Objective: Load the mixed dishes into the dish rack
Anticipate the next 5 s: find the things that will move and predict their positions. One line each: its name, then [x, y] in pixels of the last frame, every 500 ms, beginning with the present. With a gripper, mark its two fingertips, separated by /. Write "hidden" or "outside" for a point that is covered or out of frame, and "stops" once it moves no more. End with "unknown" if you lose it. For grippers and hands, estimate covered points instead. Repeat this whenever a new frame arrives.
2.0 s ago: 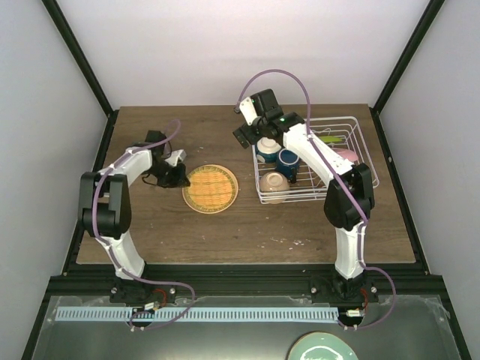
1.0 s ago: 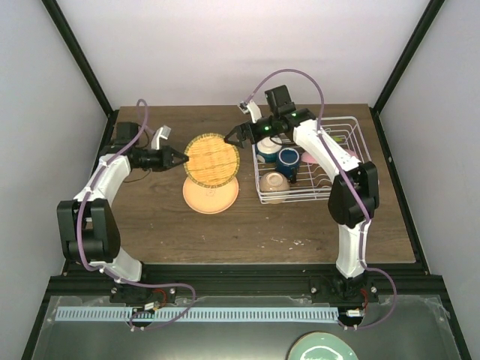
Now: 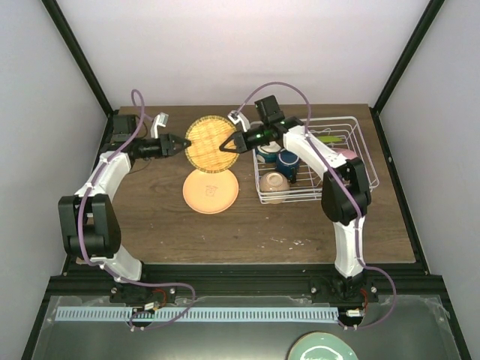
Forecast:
woven yellow plate: [212, 144] [242, 126] [277, 137] [313, 157] hidden hidden [334, 162] [334, 163] [333, 166] stops
robot's left gripper: [187, 145]/[191, 143] [169, 124]/[177, 118] [167, 135]/[176, 125] [168, 137]/[177, 127] [169, 137]/[178, 127] [170, 139]/[179, 129] [170, 139]/[179, 129] [170, 139]/[179, 130] [170, 140]/[179, 130] [171, 141]/[179, 131] [169, 144]/[179, 134]
robot's right gripper: [220, 149]/[221, 149] [244, 132]/[246, 131] [298, 140]/[300, 138] [327, 160]/[329, 158] [333, 176]/[333, 174] [339, 164]/[340, 161] [340, 158]/[340, 156] [340, 160]/[340, 159] [337, 165]/[337, 161] [339, 170]/[339, 155] [314, 185]/[317, 159]

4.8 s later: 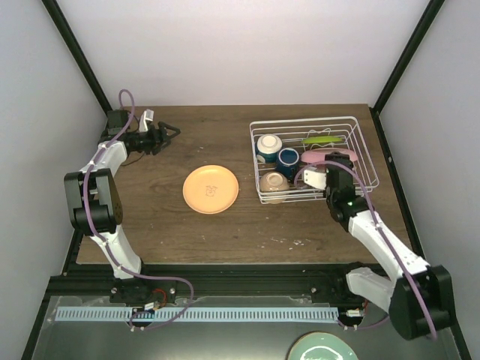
plain orange plate: [211, 189] [211, 189] [212, 189] [213, 189] [214, 189] [205, 184] [198, 159] [198, 150] [201, 149] [210, 151] [244, 156]
robot's left gripper: [170, 141]/[179, 131] [167, 155]/[181, 145] [169, 177]/[186, 170] [181, 189]/[200, 186] [188, 187]/[190, 187] [181, 185]/[182, 185] [168, 158]/[169, 158] [170, 152]/[171, 152] [169, 153]/[178, 150] [156, 146]/[171, 140] [143, 134]/[156, 124]
robot's right gripper: [332, 179]/[334, 153] [294, 172]/[303, 145] [244, 142]/[262, 127] [230, 135]/[250, 122] [228, 137]/[247, 125] [224, 138]/[243, 127] [218, 142]/[234, 136] [211, 151]/[223, 147] [209, 150]/[212, 149] [221, 141]/[223, 140] [249, 134]/[250, 132]

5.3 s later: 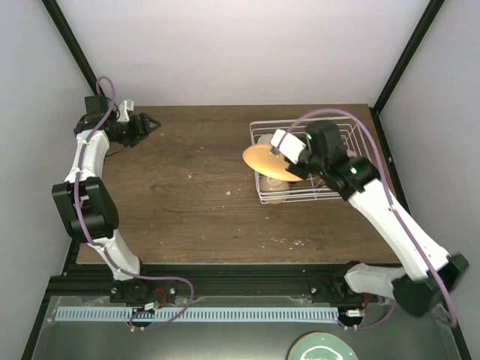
plain orange plate: [272, 163] [301, 167] [324, 173] [331, 172] [337, 172] [337, 171] [336, 168] [337, 167] [337, 171] [337, 174] [336, 176]
robot's right gripper: [284, 151]/[286, 149] [312, 159]/[314, 156] [328, 171]/[329, 168] [335, 169]/[336, 167] [336, 160]/[336, 158] [331, 166]/[331, 164] [330, 163]/[330, 161] [330, 160]/[330, 158] [330, 168]/[330, 165] [335, 170]/[335, 168] [335, 176]/[336, 165]

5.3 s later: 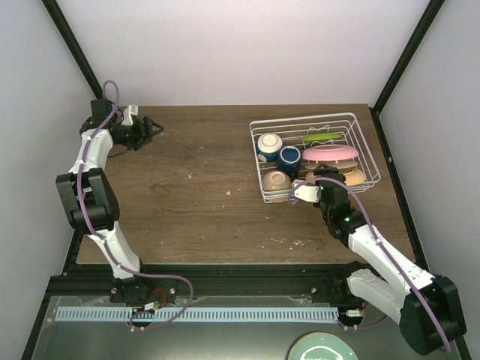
woven yellow plate: [331, 166] [331, 166] [331, 166] [331, 166] [331, 166] [331, 166] [331, 166] [330, 166] [318, 166] [302, 168] [276, 171]
plain orange plate: [335, 177] [335, 177] [335, 177] [335, 177] [335, 177] [335, 177] [335, 177] [334, 177] [322, 177] [305, 179] [277, 182]
white wire dish rack: [313, 157] [313, 157] [313, 157] [313, 157] [313, 157] [313, 157] [313, 157] [313, 157] [301, 157] [285, 159] [258, 160]
teal and white bowl: [269, 147] [269, 147] [269, 147] [269, 147] [269, 147] [269, 147] [269, 147] [268, 147] [257, 147] [243, 147] [222, 146]
dark blue mug: [289, 160] hidden [289, 160] [289, 160] [289, 160] [289, 160] [289, 160] [289, 160] [277, 160] [261, 161] [236, 162]
beige bowl: [276, 184] [276, 184] [276, 184] [276, 184] [276, 184] [276, 184] [276, 184] [275, 184] [264, 184] [247, 184] [220, 184]
lime green plate: [323, 137] [323, 137] [323, 137] [323, 137] [323, 137] [323, 137] [323, 137] [322, 137] [310, 137] [296, 138] [274, 141]
pink plate: [330, 154] [330, 154] [330, 154] [330, 154] [330, 154] [330, 154] [330, 154] [329, 154] [317, 154] [301, 156] [276, 159]
robot's left gripper: [151, 138]/[162, 129] [152, 139]/[163, 129] [158, 139]/[171, 131] [174, 138]/[189, 133] [190, 135]/[205, 132] [188, 136]/[204, 133] [189, 138]/[204, 135] [189, 138]/[204, 136] [188, 136]/[204, 133] [187, 139]/[203, 136] [185, 142]/[202, 139]
robot's right gripper: [319, 186]/[320, 165] [273, 189]/[277, 162] [240, 117]/[264, 98] [309, 98]/[336, 100] [367, 121]/[395, 129] [383, 140]/[412, 147] [375, 152]/[402, 160] [371, 149]/[397, 157] [356, 144]/[381, 151] [342, 148]/[368, 154] [312, 175]/[337, 177]

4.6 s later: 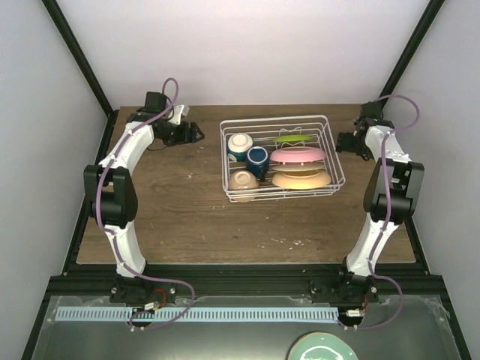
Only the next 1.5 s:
woven yellow plate: [299, 168] [271, 172] stops
plain orange plate: [301, 179] [272, 183] stops
white wire dish rack: [281, 159] [254, 160] stops
teal and white bowl: [240, 147] [218, 146] stops
dark blue mug: [257, 161] [233, 162] stops
beige bowl: [243, 184] [216, 184] stops
lime green plate: [293, 139] [271, 142] stops
pink plate: [298, 156] [272, 159] stops
robot's left gripper: [187, 140]/[203, 137] [185, 142]/[202, 139] [163, 141]/[181, 136] [148, 138]/[168, 133]
robot's right gripper: [338, 150]/[363, 155] [312, 176]/[336, 177] [332, 165]/[357, 169] [337, 141]/[363, 146]

